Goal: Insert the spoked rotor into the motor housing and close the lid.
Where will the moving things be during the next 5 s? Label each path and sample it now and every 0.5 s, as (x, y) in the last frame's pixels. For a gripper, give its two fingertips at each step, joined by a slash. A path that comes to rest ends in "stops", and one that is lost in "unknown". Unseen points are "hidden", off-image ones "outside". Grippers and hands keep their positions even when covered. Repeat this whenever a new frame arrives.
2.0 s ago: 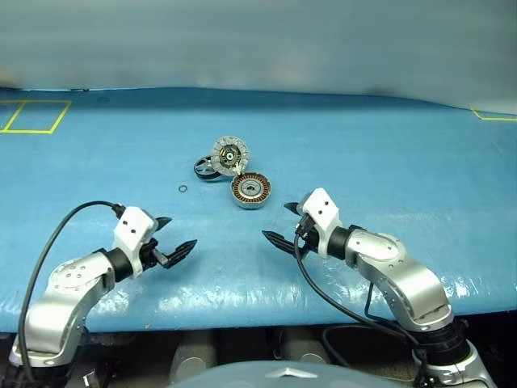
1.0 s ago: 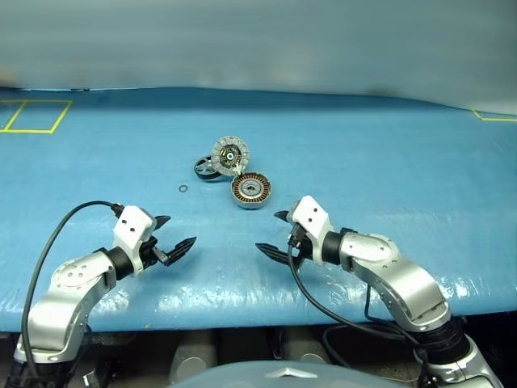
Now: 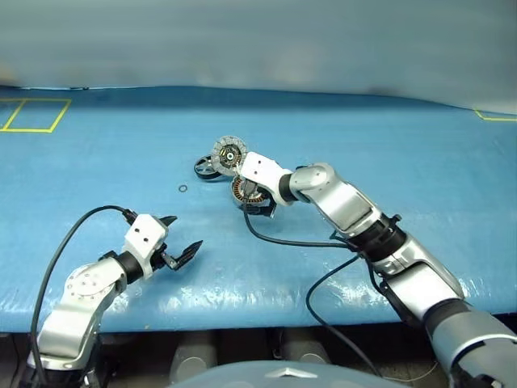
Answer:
motor housing with copper coils: (250, 190) (247, 196) (244, 203) (242, 210) (246, 224) (242, 228) (241, 229) (242, 228) stops
round grey motor lid: (229, 155) (229, 159) (229, 164) (231, 169) (241, 179) (237, 183) stops
left gripper: (178, 217)/(203, 240) (180, 222)/(206, 245) (182, 224)/(208, 247) (183, 225)/(209, 247) (184, 226)/(211, 248) (186, 224)/(212, 246) (166, 214)/(195, 232) (155, 199)/(185, 210) (167, 189)/(196, 198) (174, 183)/(201, 192) (180, 195)/(187, 199)
right gripper: (245, 178)/(239, 208) (243, 186)/(234, 215) (242, 191)/(231, 220) (242, 197)/(229, 226) (246, 209)/(230, 237) (240, 210)/(223, 239) (248, 187)/(225, 205) (258, 185)/(233, 203) (255, 193)/(230, 214) (250, 195)/(224, 217) (250, 193)/(225, 215)

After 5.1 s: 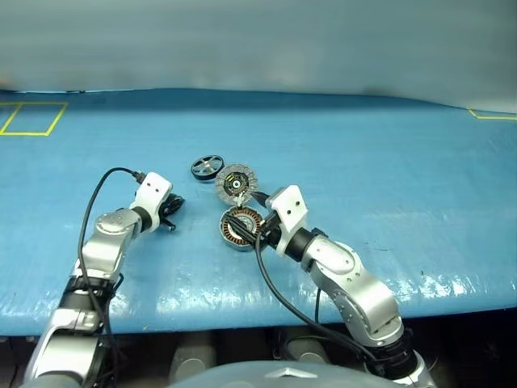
small dark ring washer: hidden (198, 211) (242, 207) (249, 221) (248, 225) (246, 225) (246, 225) (246, 225) hidden hidden hidden
left gripper: (181, 197)/(184, 200) (197, 209)/(200, 213) (241, 203)/(243, 209) (249, 218)/(251, 224) (249, 222)/(250, 228) (258, 196)/(267, 214) (228, 232)/(229, 235) (221, 244)/(222, 247) (222, 247)/(224, 249) (222, 245)/(225, 247) (214, 241)/(216, 244)
right gripper: (250, 192)/(225, 214) (268, 222)/(247, 245) (281, 226)/(258, 247) (283, 228)/(260, 247) (283, 227)/(259, 247) (282, 230)/(259, 247) (278, 209)/(270, 215) (251, 212)/(248, 215) (245, 221)/(242, 225) stops

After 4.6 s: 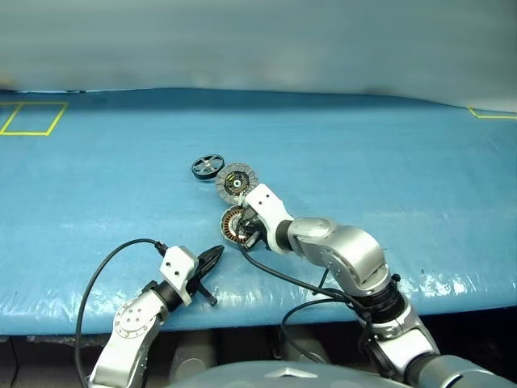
spoked rotor: (208, 167) (208, 167) (208, 167) (208, 167) (209, 167) (211, 166) (212, 168) (213, 168) (215, 168) stops
left gripper: (222, 245)/(224, 247) (210, 240)/(213, 243) (190, 223)/(192, 225) (178, 178)/(180, 181) (184, 163)/(196, 172) (186, 155)/(204, 171) (191, 156)/(209, 174) (194, 157)/(211, 178) (198, 155)/(214, 175) (203, 160)/(214, 175) (208, 165)/(214, 175)
right gripper: (243, 223)/(241, 226) (241, 220)/(238, 223) (242, 219)/(240, 222) (251, 225)/(249, 229) (259, 225)/(257, 229) (263, 226)/(261, 230) stops

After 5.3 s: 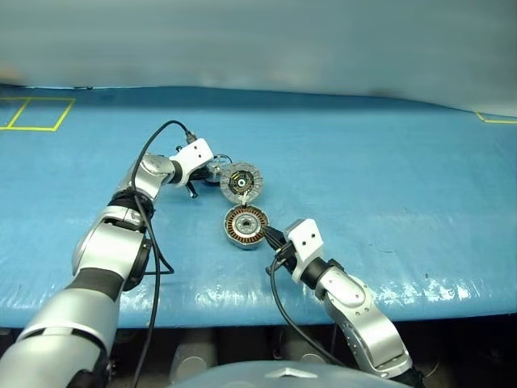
spoked rotor: (217, 171) (207, 175) (195, 195) (196, 225) (215, 219) (235, 214) (246, 213) (244, 219) (243, 221) (244, 224) (247, 224)
left gripper: (209, 170)/(212, 175) (200, 174)/(201, 178) (188, 194)/(188, 198) (189, 221)/(189, 225) (207, 216)/(207, 220) (226, 211)/(226, 215) (236, 210)/(237, 214) (235, 216)/(235, 220) (234, 214)/(234, 219) (239, 198)/(238, 211) (224, 210)/(226, 215)
right gripper: (264, 226)/(262, 229) (263, 225)/(260, 228) (259, 224)/(257, 228) (256, 228)/(254, 231) (267, 234)/(264, 236) (277, 240)/(274, 242) (281, 243)/(278, 246) (279, 243)/(277, 245) (279, 243)/(276, 245) (283, 240)/(281, 242) (275, 218)/(273, 221)

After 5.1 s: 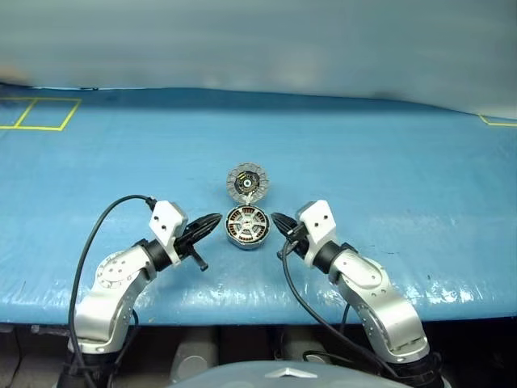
round grey motor lid: (247, 183) (246, 183) (244, 183) (243, 183) (243, 183) (242, 184) (239, 184) (239, 194) (243, 218) (246, 225) (244, 224)
left gripper: (221, 213)/(222, 217) (218, 227)/(220, 230) (221, 239)/(223, 241) (222, 242)/(224, 244) (222, 239)/(224, 241) (222, 236)/(224, 239) (222, 238)/(224, 240) (222, 237)/(224, 240) (222, 234)/(224, 237) stops
right gripper: (273, 213)/(271, 216) (258, 214)/(256, 217) (250, 218)/(248, 221) (249, 209)/(247, 212) (255, 180)/(253, 183) (256, 157)/(255, 161) (241, 156)/(240, 160) (232, 173)/(232, 176) (231, 214)/(231, 217) (238, 240)/(238, 243) (246, 202)/(221, 230)

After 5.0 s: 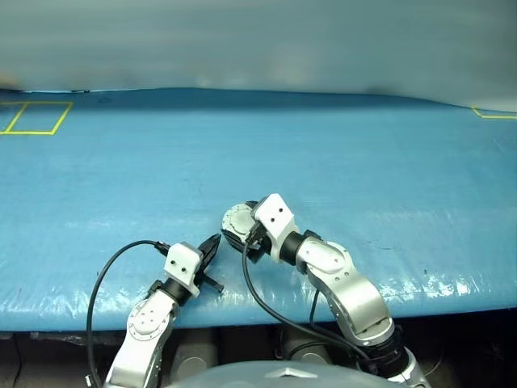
left gripper: (219, 234)/(221, 236) (221, 249)/(224, 251) (222, 249)/(225, 252) (222, 249)/(225, 252) (223, 249)/(225, 252) (224, 250)/(226, 252) (225, 250)/(227, 252) (226, 249)/(228, 252) (221, 237)/(223, 240) (208, 198)/(209, 202) (225, 209)/(226, 212)

